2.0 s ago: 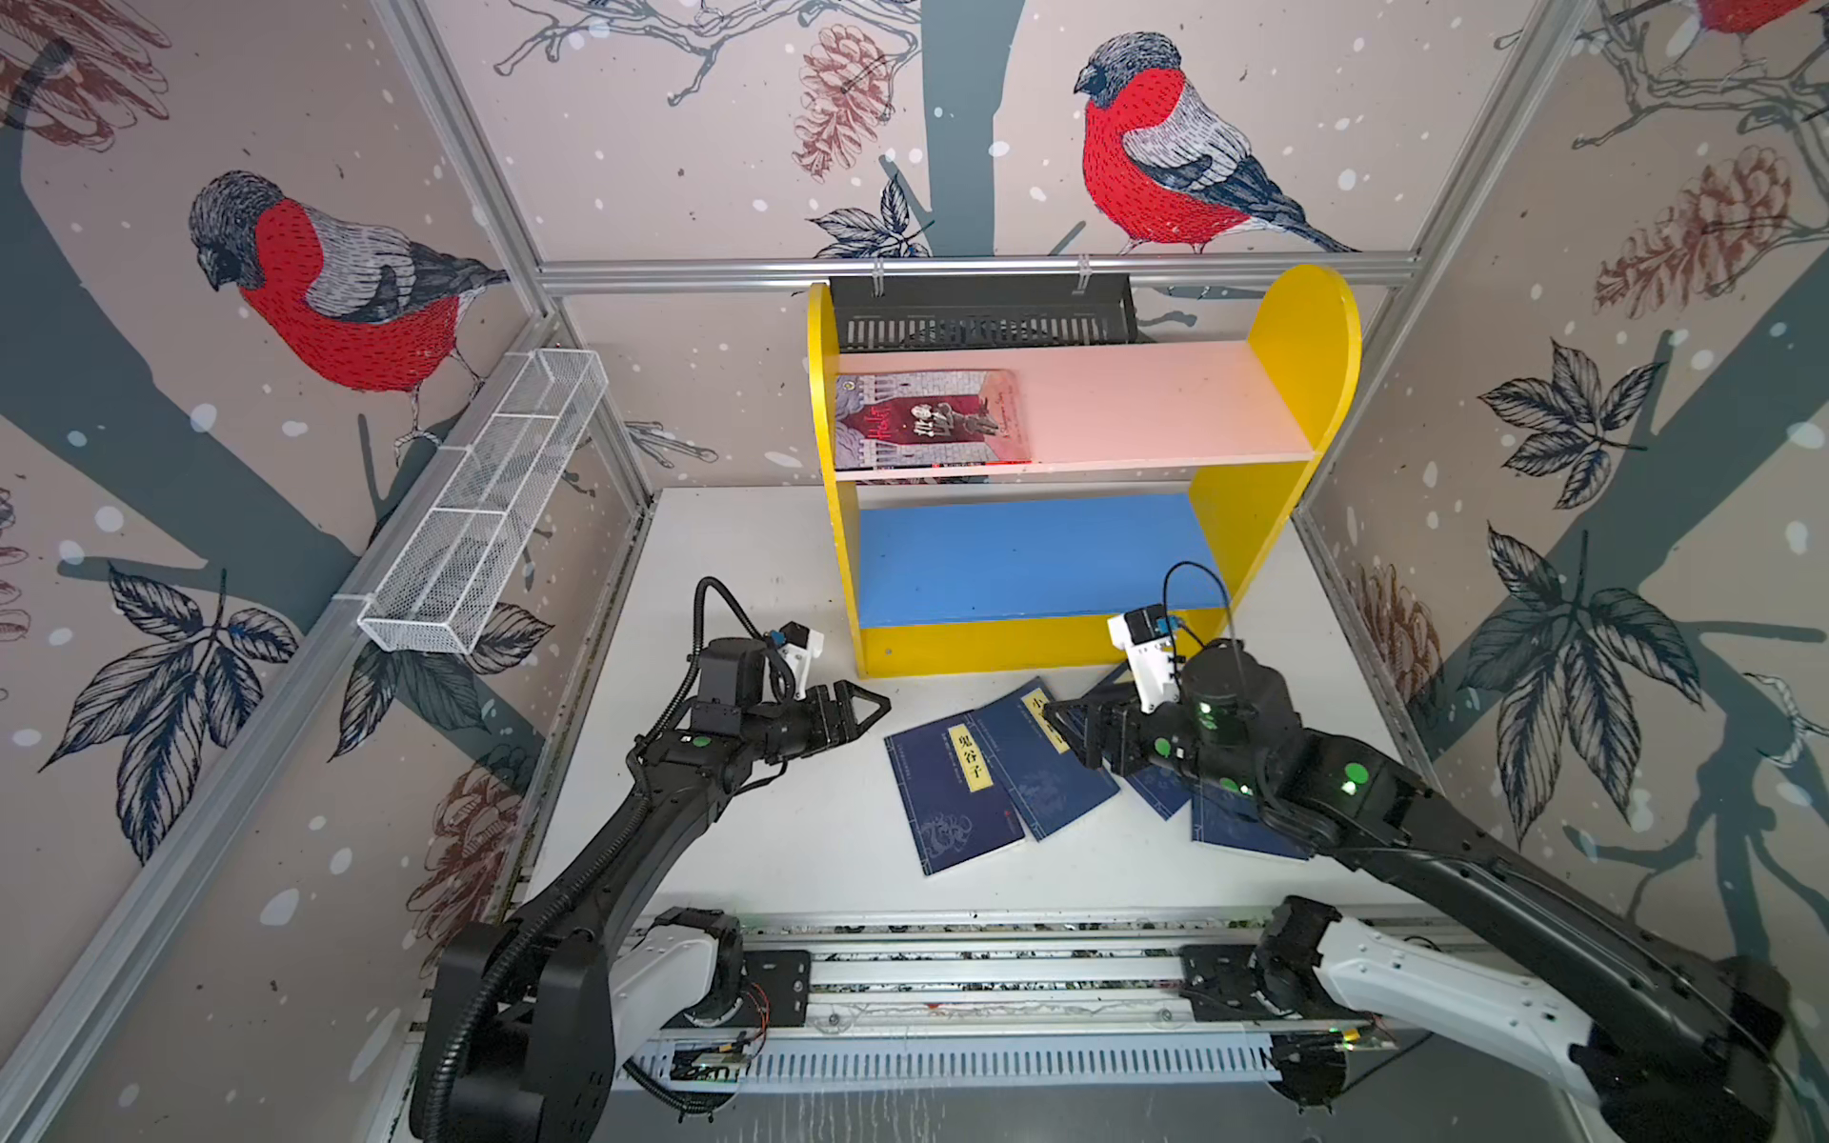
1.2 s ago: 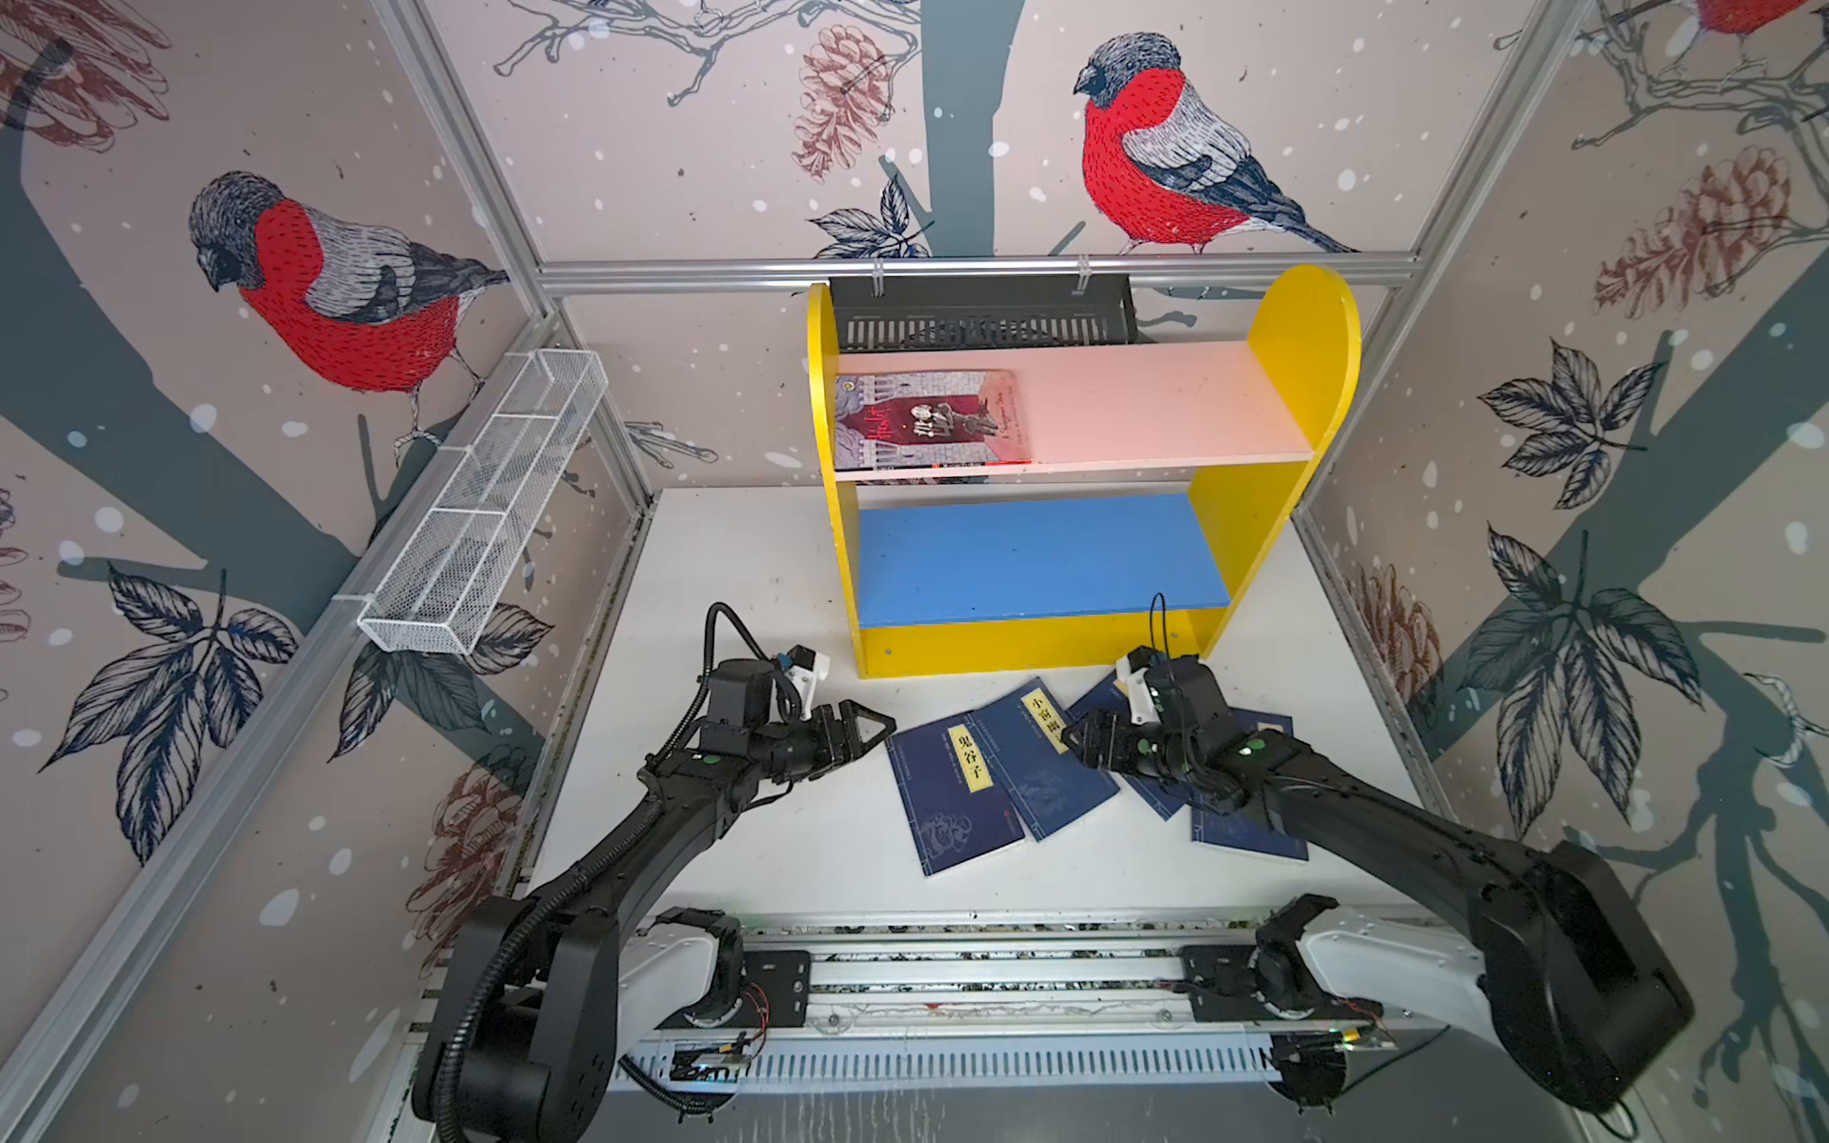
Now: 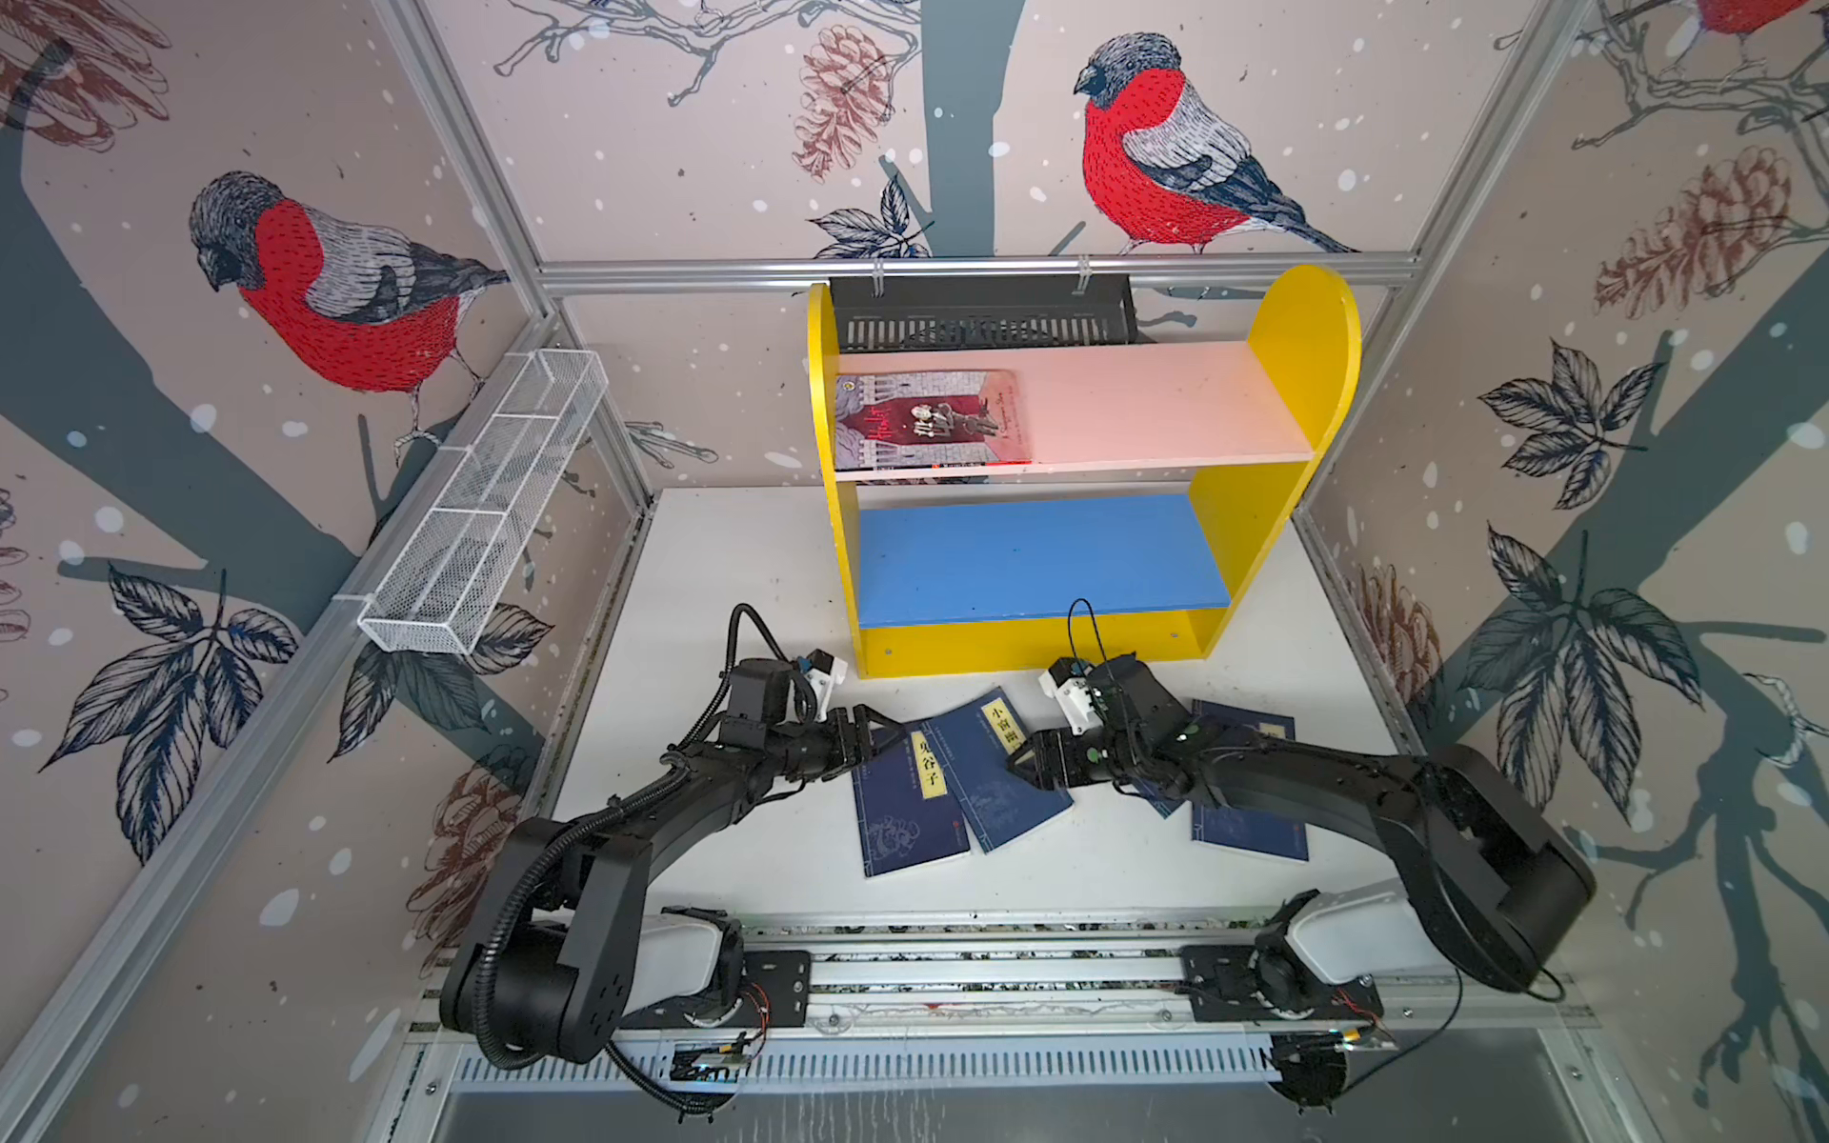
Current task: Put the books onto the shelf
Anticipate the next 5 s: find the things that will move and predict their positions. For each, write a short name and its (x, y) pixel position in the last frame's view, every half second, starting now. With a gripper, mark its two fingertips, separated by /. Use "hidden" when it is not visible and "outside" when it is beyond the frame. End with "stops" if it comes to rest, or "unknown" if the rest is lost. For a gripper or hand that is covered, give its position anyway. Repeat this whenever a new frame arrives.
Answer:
blue book with yellow label: (992, 769) (986, 770) (974, 773) (975, 767) (976, 759) (979, 750) (957, 710) (950, 688) (945, 673) stops
robot's left gripper: (877, 746)/(906, 733) (900, 766)/(928, 755) (922, 774)/(949, 766) (938, 772)/(955, 766) (953, 766)/(954, 765) (951, 760)/(954, 759) (926, 721)/(928, 721) (921, 700)/(921, 699) (920, 688)/(920, 688) stops
robot's right gripper: (1008, 757)/(1043, 753) (999, 762)/(1032, 759) (989, 770)/(1018, 768) (988, 772)/(1016, 770) (991, 763)/(1019, 760) (1014, 738)/(1044, 737) (1034, 745)/(1054, 748) (1016, 752)/(1019, 758) (1001, 722)/(999, 726) (1000, 707)/(997, 709) (994, 702)/(994, 702)

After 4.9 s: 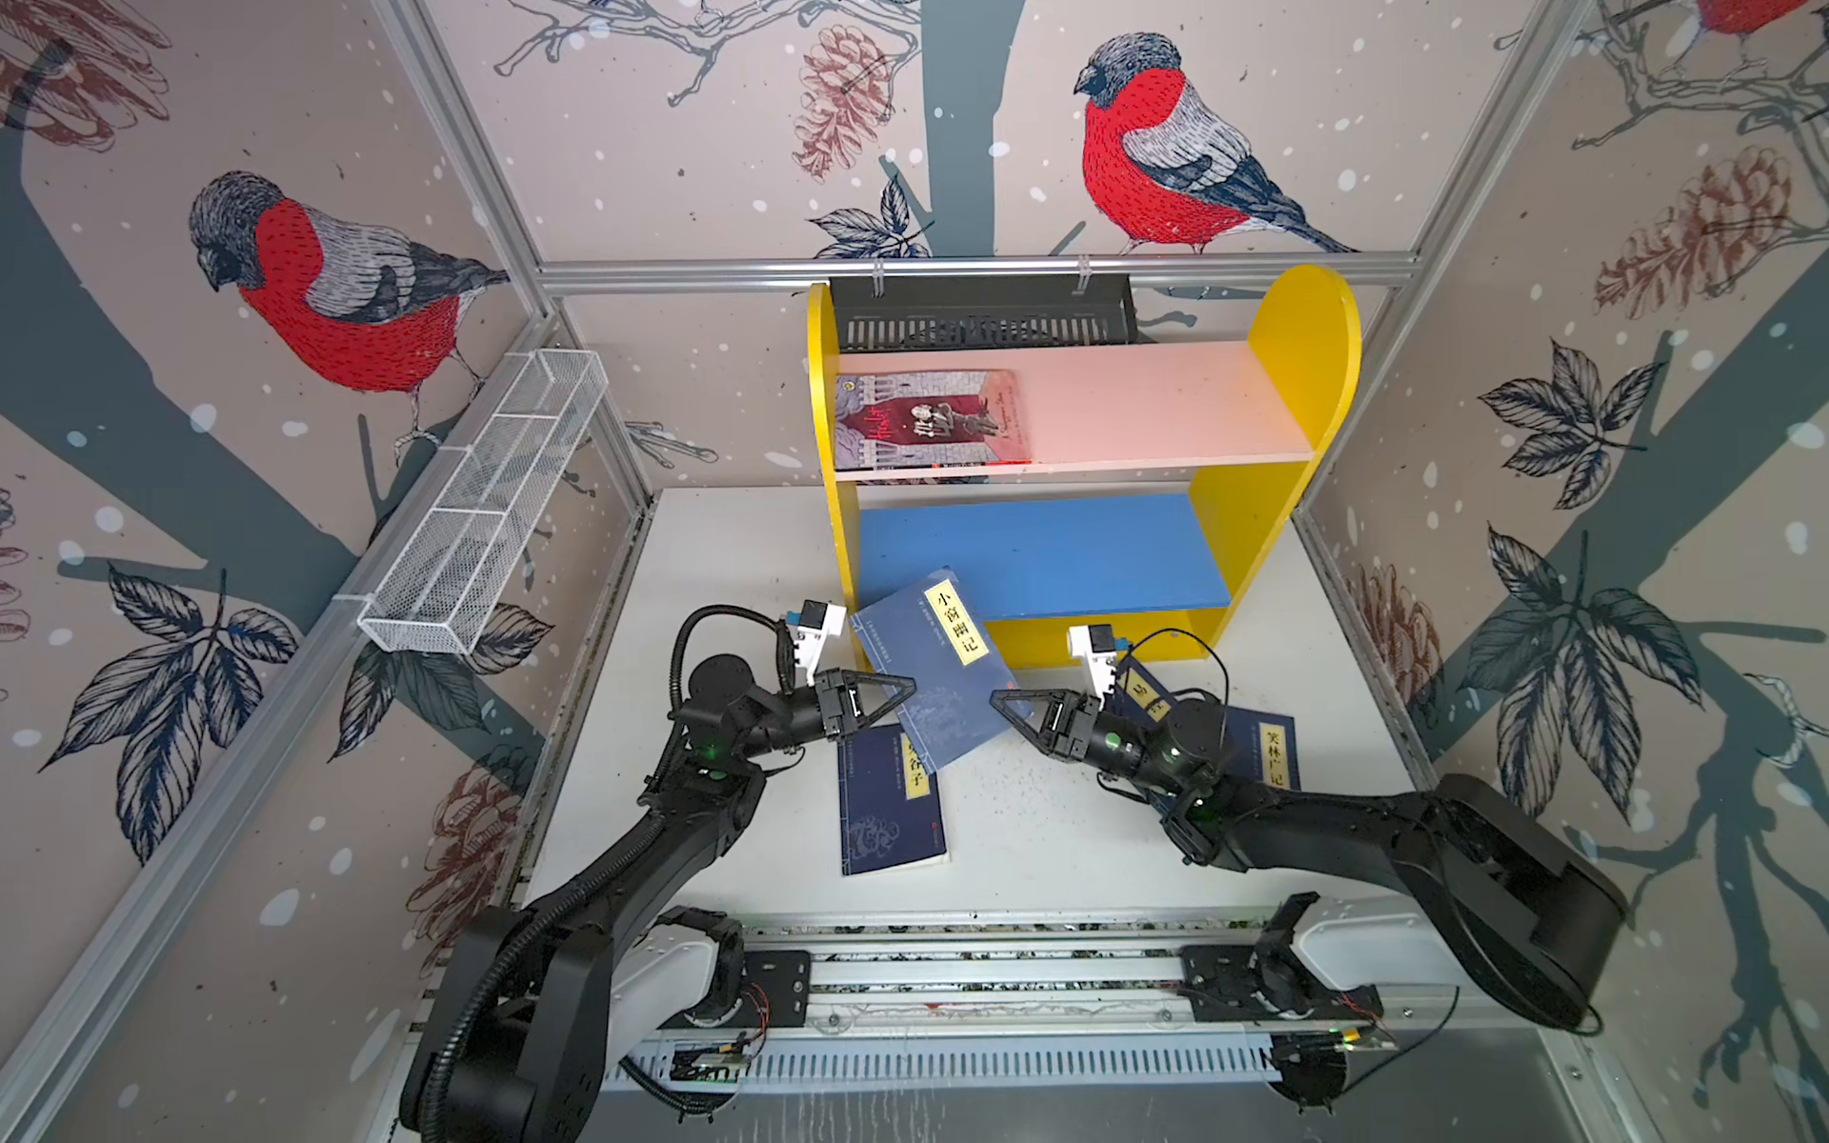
blue book with yellow label: (940, 669) (977, 660) (974, 689) (970, 717) (958, 693) (943, 660) (940, 641) (948, 622) (959, 592) (956, 576) (956, 571)
robot's left gripper: (913, 687)/(914, 686) (877, 673)/(889, 679) (881, 688)/(892, 698) (907, 711)/(908, 713) (901, 692)/(902, 692) (882, 661)/(883, 660) (878, 656)/(878, 655) (844, 646)/(860, 640) (829, 656)/(850, 649) stops
robot's right gripper: (994, 703)/(994, 703) (1034, 692)/(1034, 692) (1053, 731)/(1052, 730) (1033, 732)/(1032, 731) (1038, 724)/(1036, 719) (1015, 719)/(1010, 718) (991, 688)/(991, 688) (1007, 658)/(1006, 659) (1011, 607)/(1012, 608) (1011, 594)/(1012, 594) (1003, 582)/(1009, 587)

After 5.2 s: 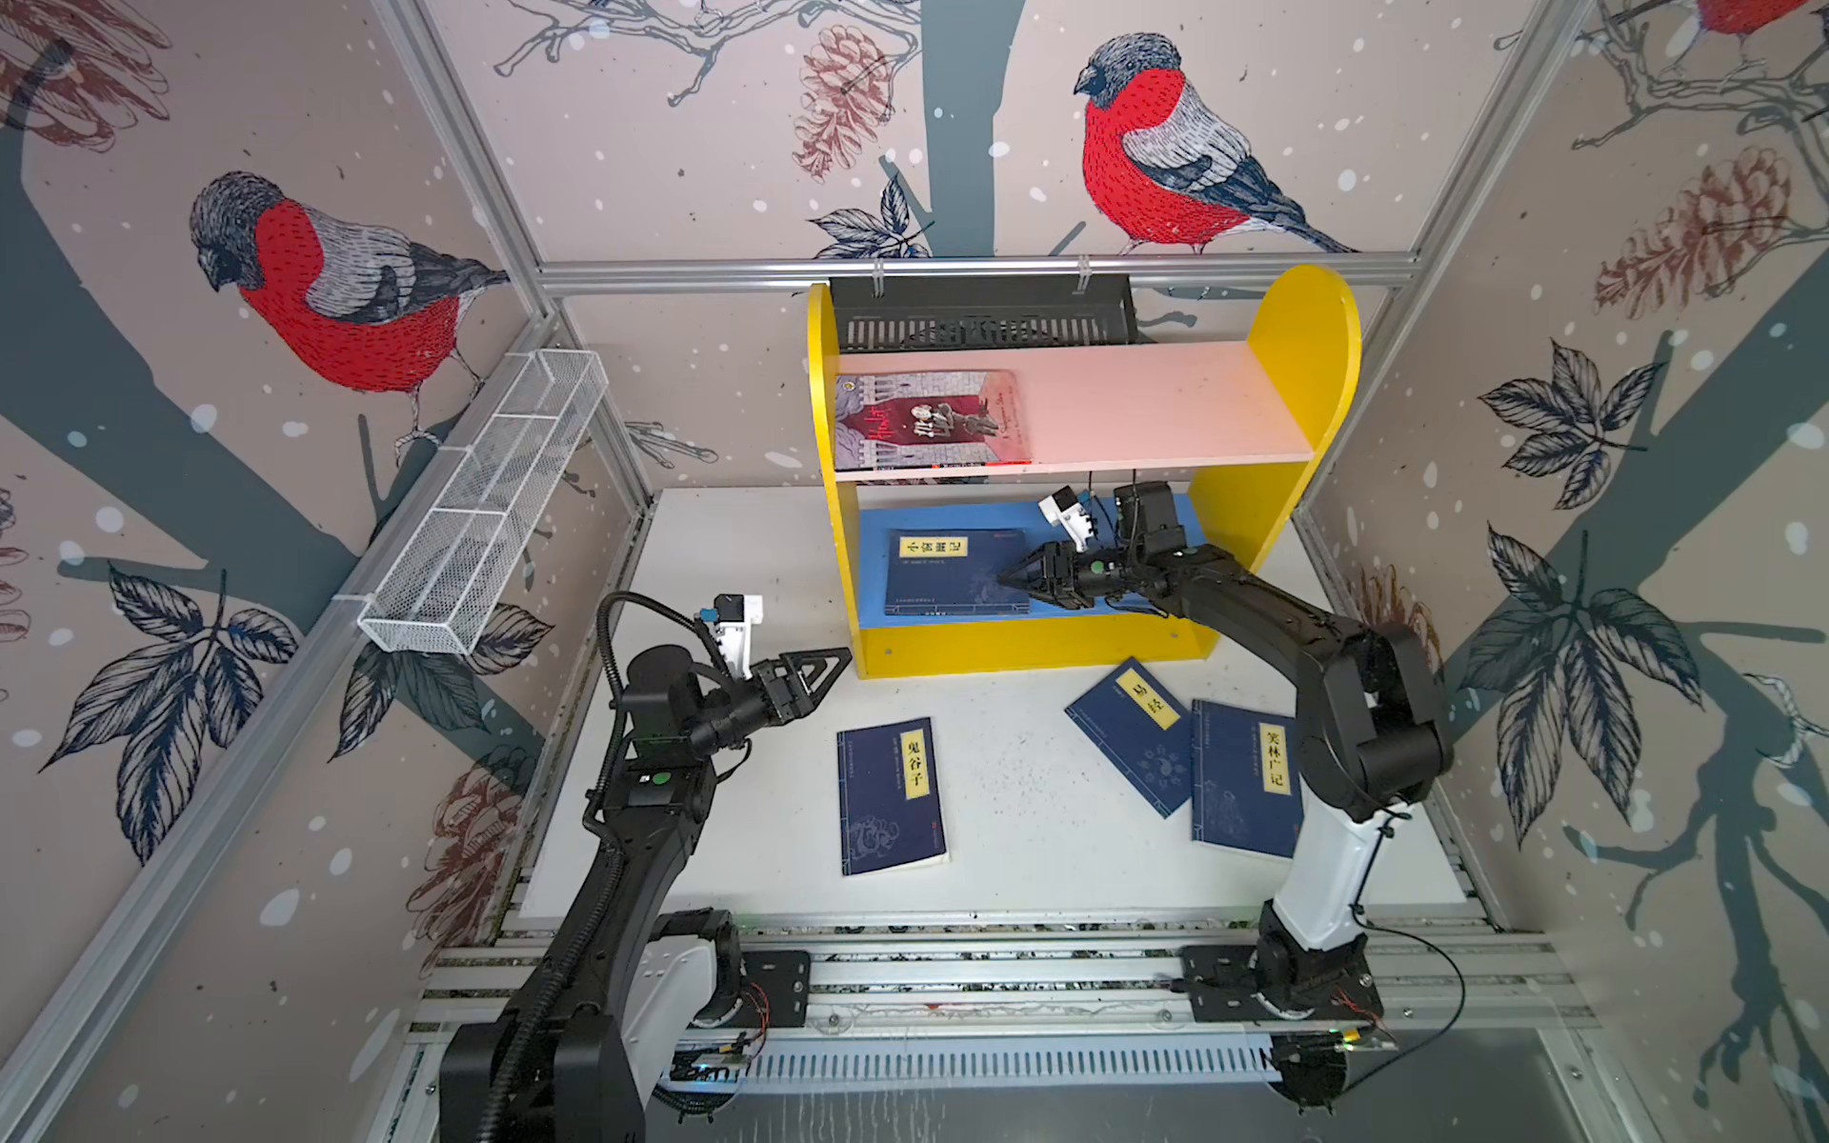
robot's left gripper: (825, 659)/(848, 653) (825, 660)/(848, 654) (824, 661)/(848, 655) (824, 661)/(848, 655) (824, 662)/(848, 656) (824, 662)/(847, 656) (811, 673)/(840, 659) (797, 717)/(833, 692) (812, 762)/(847, 734) (837, 768)/(870, 743) (854, 772)/(882, 746)
robot's right gripper: (1005, 577)/(1017, 584) (1018, 555)/(1042, 560) (997, 555)/(1022, 557) (980, 557)/(1005, 559) (973, 556)/(998, 558) (969, 558)/(995, 559) (1007, 578)/(1036, 582) (1008, 697)/(1040, 693) (948, 762)/(982, 763) (934, 772)/(961, 773) (946, 759)/(962, 760)

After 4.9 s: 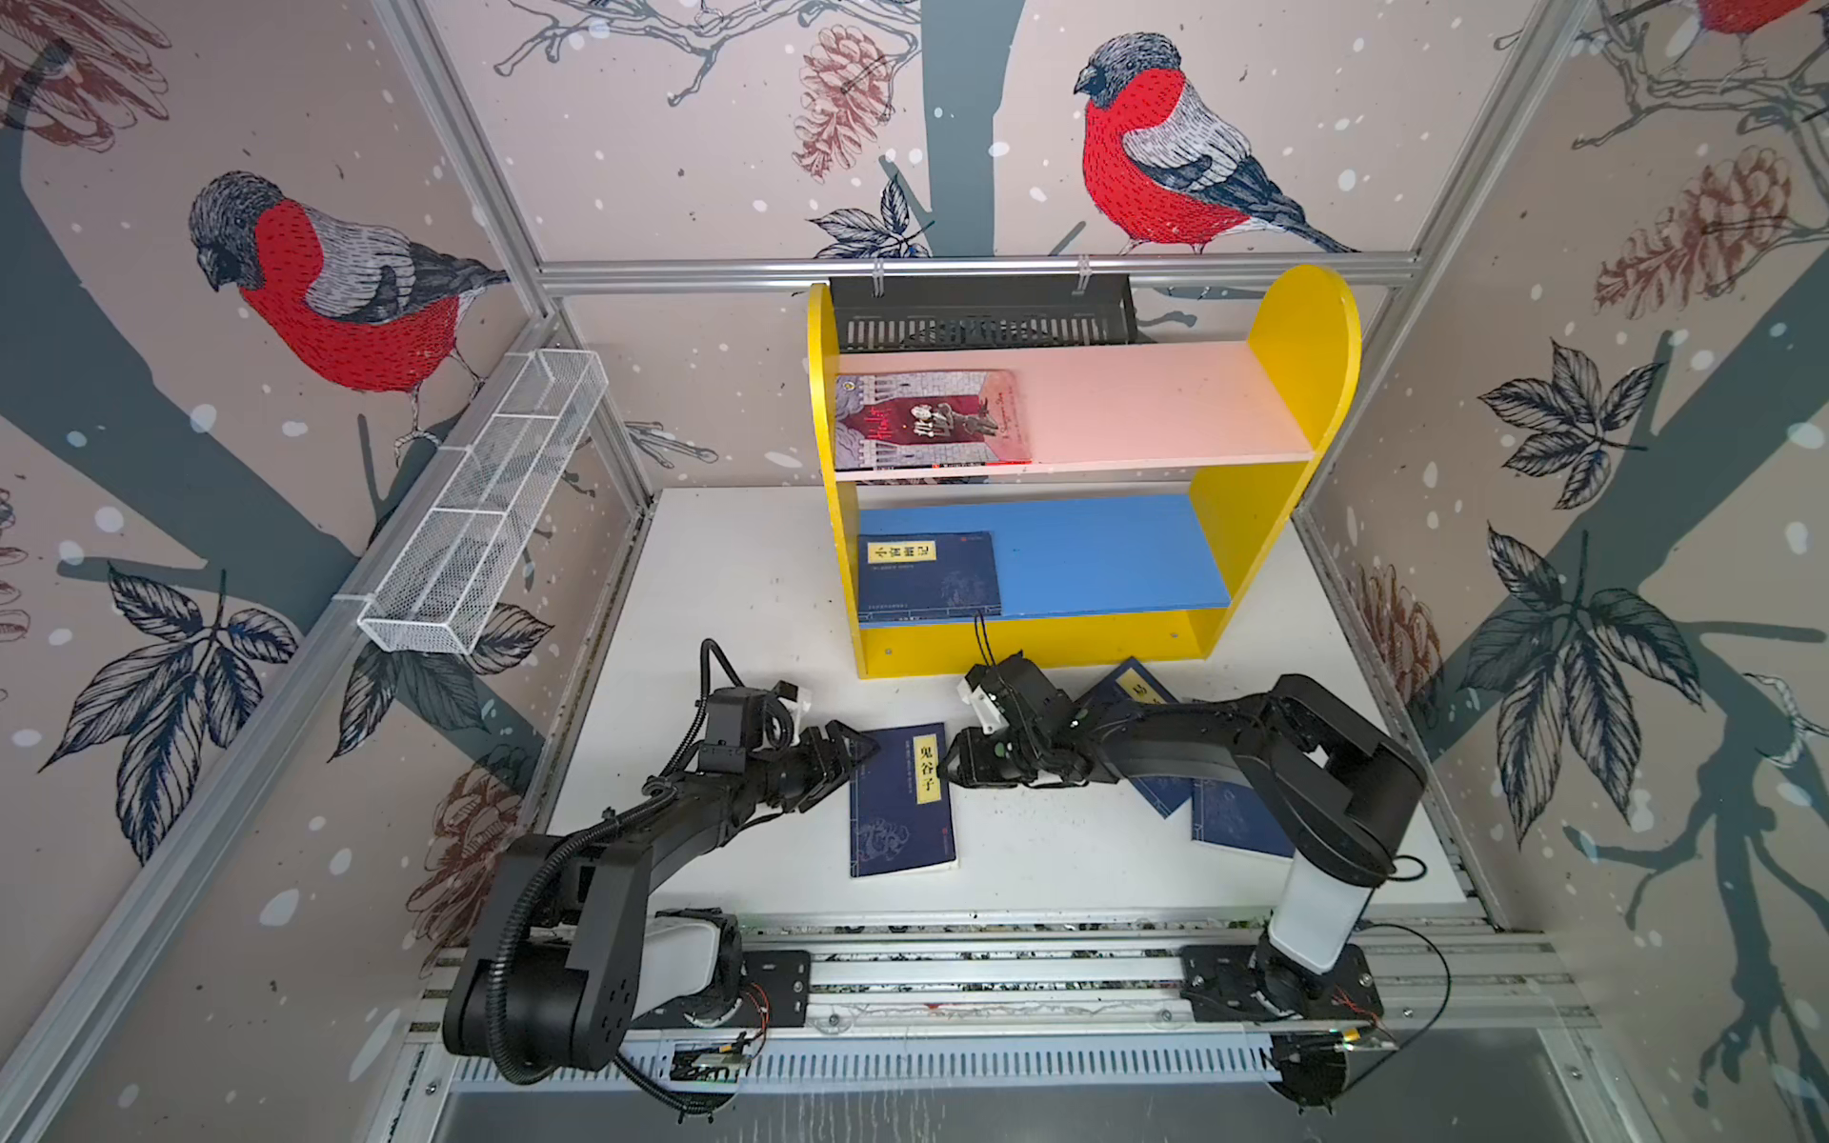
indigo book with yellow label: (900, 800) (906, 797) (906, 797) (906, 797) (912, 786) (917, 783) (914, 783) (926, 780) (931, 763) stops
robot's left gripper: (850, 773)/(879, 747) (848, 766)/(881, 742) (842, 773)/(877, 749) (849, 776)/(882, 754) (852, 775)/(884, 752) (860, 775)/(891, 755) (862, 772)/(890, 754) (854, 764)/(889, 746) (850, 767)/(883, 751) (873, 761)/(895, 746) (891, 744)/(892, 742)
robot's right gripper: (940, 765)/(957, 765) (964, 739)/(986, 740) (944, 791)/(977, 788) (941, 809)/(958, 808) (952, 771)/(961, 771) (941, 768)/(962, 767) (945, 770)/(955, 770) (962, 770)/(963, 770) stops

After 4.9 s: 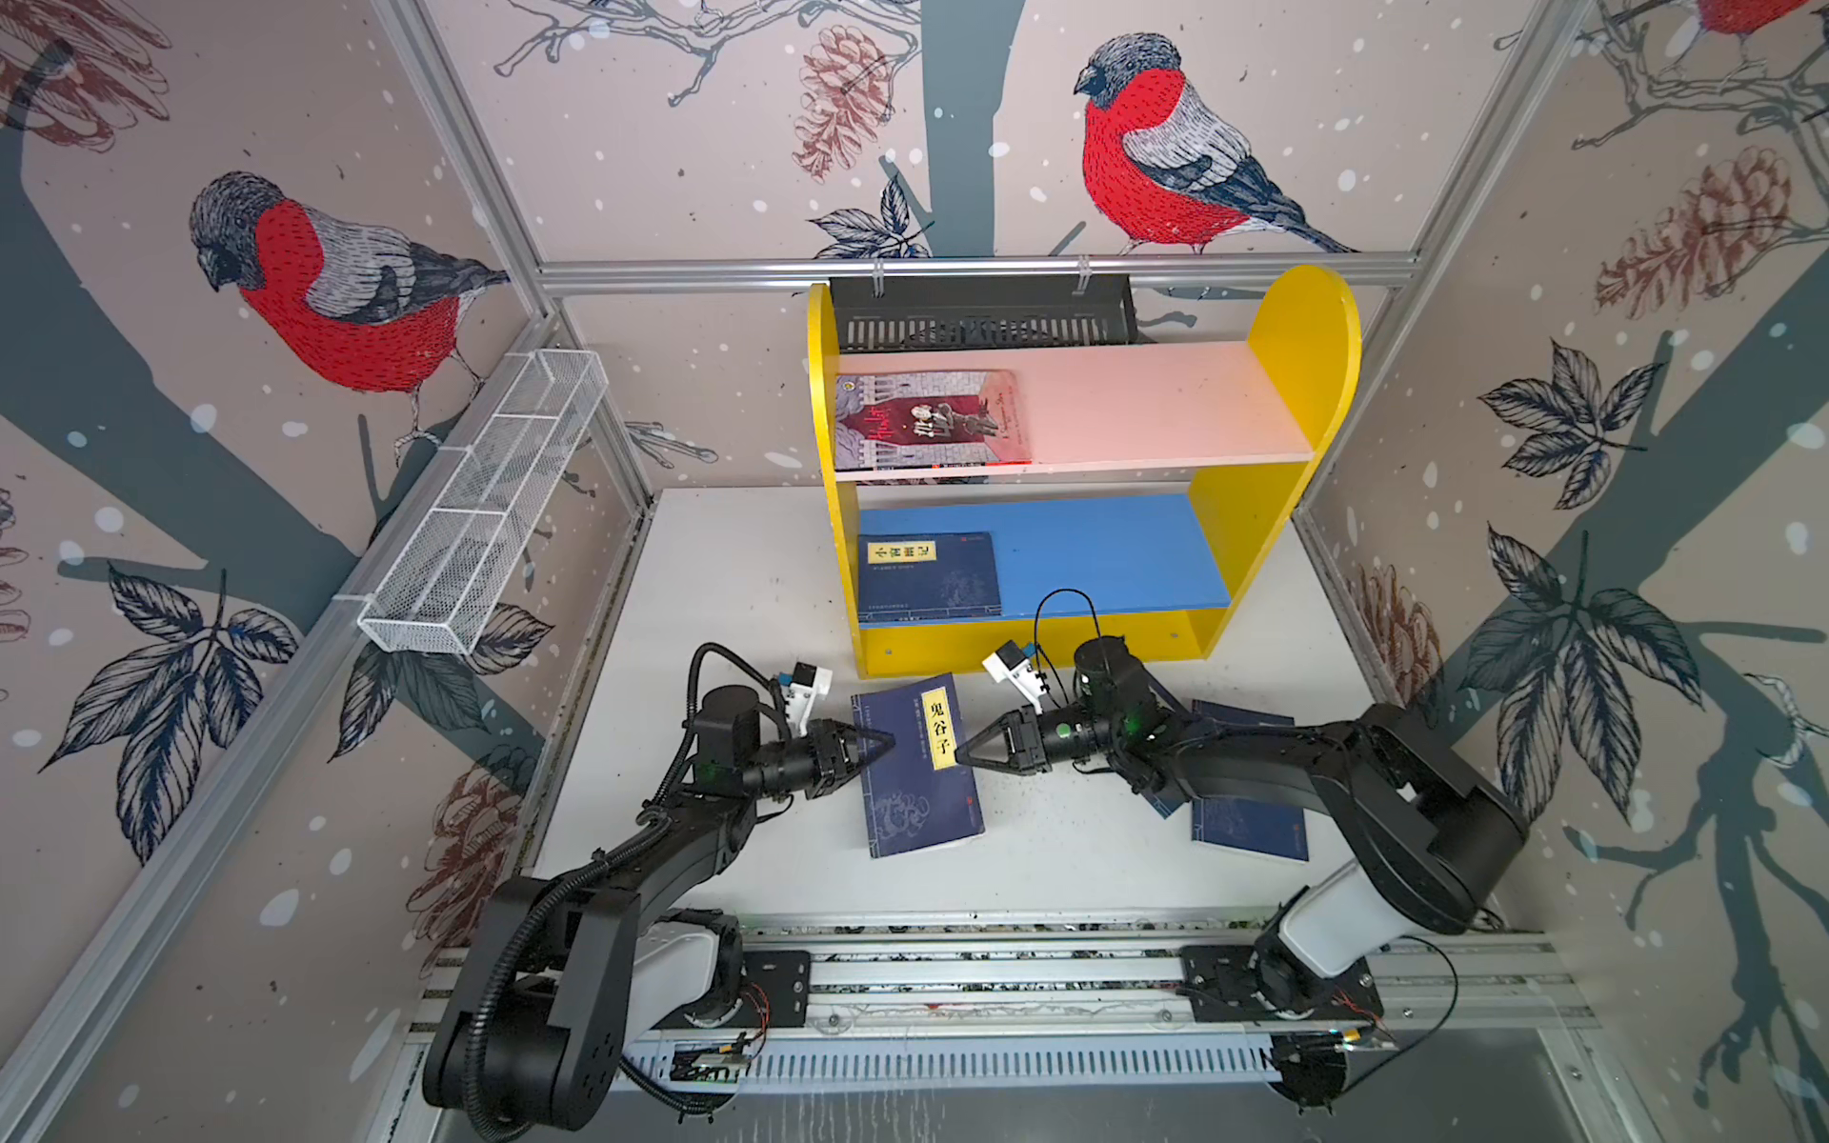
indigo book with yellow label: (917, 766) (923, 744) (924, 709) (920, 662) (917, 658) (916, 662) (914, 672) (933, 665) (966, 674) (973, 712) (962, 726)
robot's left gripper: (890, 746)/(893, 741) (891, 729)/(892, 727) (895, 675)/(896, 674) (887, 640)/(888, 638) (886, 635)/(887, 634) (886, 642)/(886, 640) (884, 647)/(884, 646) (869, 674)/(877, 663) (861, 678)/(872, 678) (880, 701)/(889, 707) (901, 709)/(903, 711)
robot's right gripper: (958, 756)/(959, 756) (972, 734)/(983, 738) (997, 767)/(1008, 771) (973, 774)/(975, 779) (952, 735)/(948, 743) (963, 709)/(956, 714) (963, 711)/(963, 711) (987, 703)/(987, 703) (1030, 690)/(1030, 690) (1039, 725)/(1038, 724) (1015, 740)/(1015, 739)

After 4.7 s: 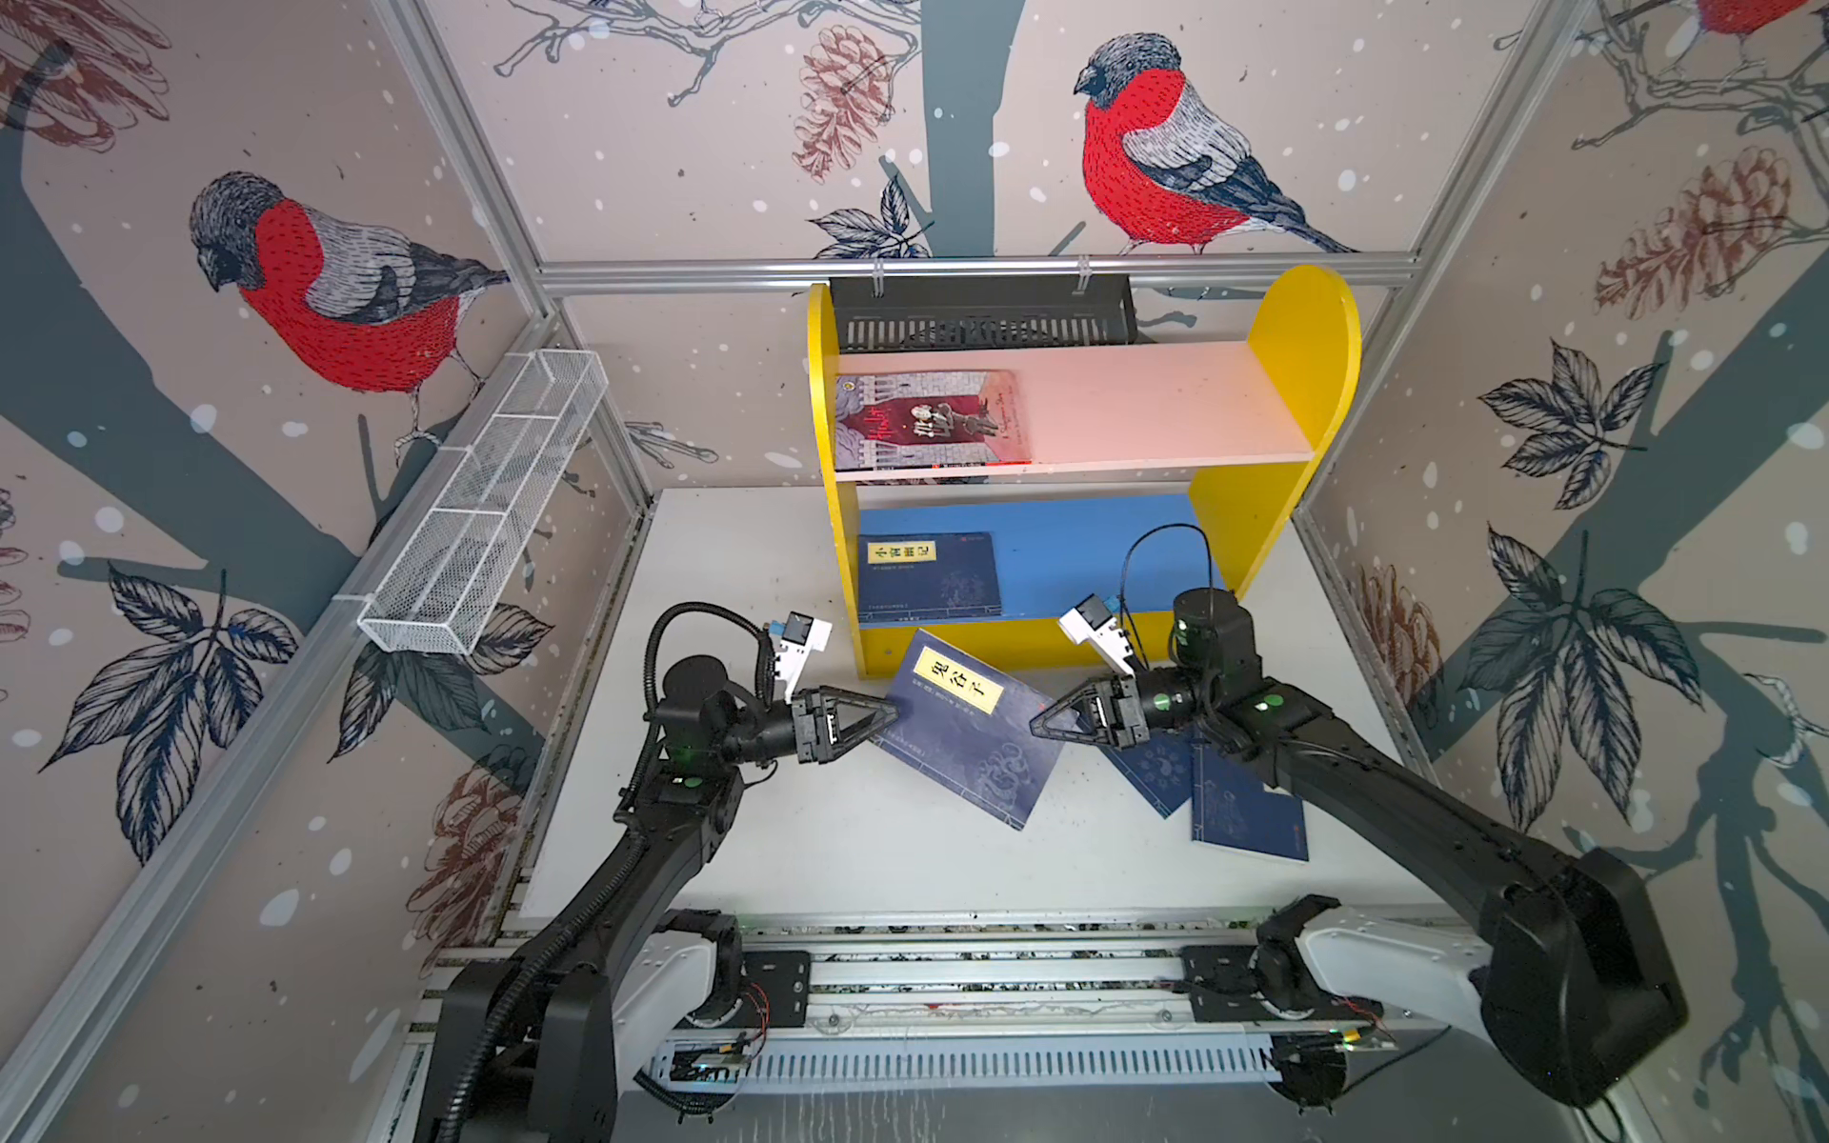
indigo book with yellow label: (969, 729) (958, 724) (948, 717) (942, 698) (936, 686) (942, 657) (957, 612) (957, 576) (949, 563) stops
robot's left gripper: (890, 706)/(896, 712) (903, 710)/(904, 710) (901, 685)/(902, 685) (891, 669)/(891, 668) (883, 663)/(883, 662) (875, 663)/(880, 657) (847, 654)/(864, 649) stops
robot's right gripper: (1032, 732)/(1031, 731) (1010, 741)/(1010, 740) (1021, 727)/(1021, 724) (1011, 720)/(1007, 720) (1005, 703)/(1003, 703) (1004, 676)/(1003, 676) (1033, 613)/(1033, 613) (1022, 578)/(1022, 579) (1007, 567)/(1007, 569) (997, 558)/(998, 560) (993, 562)/(994, 563)

